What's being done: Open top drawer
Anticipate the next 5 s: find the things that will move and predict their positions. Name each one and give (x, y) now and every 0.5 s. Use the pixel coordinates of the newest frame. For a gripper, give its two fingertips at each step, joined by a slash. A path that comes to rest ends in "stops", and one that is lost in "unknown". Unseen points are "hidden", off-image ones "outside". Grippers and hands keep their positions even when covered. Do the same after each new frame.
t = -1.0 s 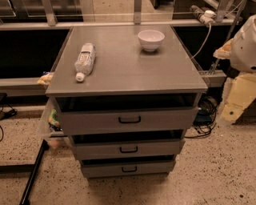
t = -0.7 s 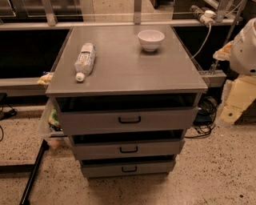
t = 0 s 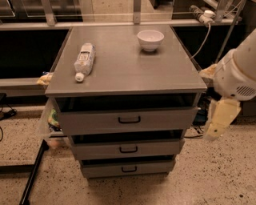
robot gripper: (200, 73)/(209, 138) (186, 86)/(193, 144) (173, 98)/(178, 149) (174, 99)/(178, 149) (178, 100)/(180, 150) (177, 102)/(178, 148) (173, 101)/(174, 145) (168, 100)/(169, 142) (163, 99)/(165, 139) (160, 100)/(162, 137) (159, 104)/(159, 130)

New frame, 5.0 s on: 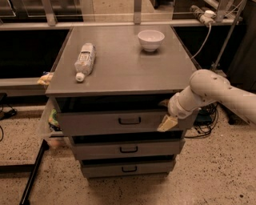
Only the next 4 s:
gray top drawer: (128, 117) (128, 121) (129, 123) (129, 125) (129, 127) (129, 129) (129, 131) (129, 134) (129, 135)
robot gripper: (159, 104)/(159, 130) (160, 110)/(160, 128) (161, 114)/(161, 128) (161, 115)/(162, 130) (162, 118)/(163, 131) (163, 121)/(164, 133) (163, 124)/(165, 136) (164, 127)/(166, 139) (165, 130)/(167, 142)

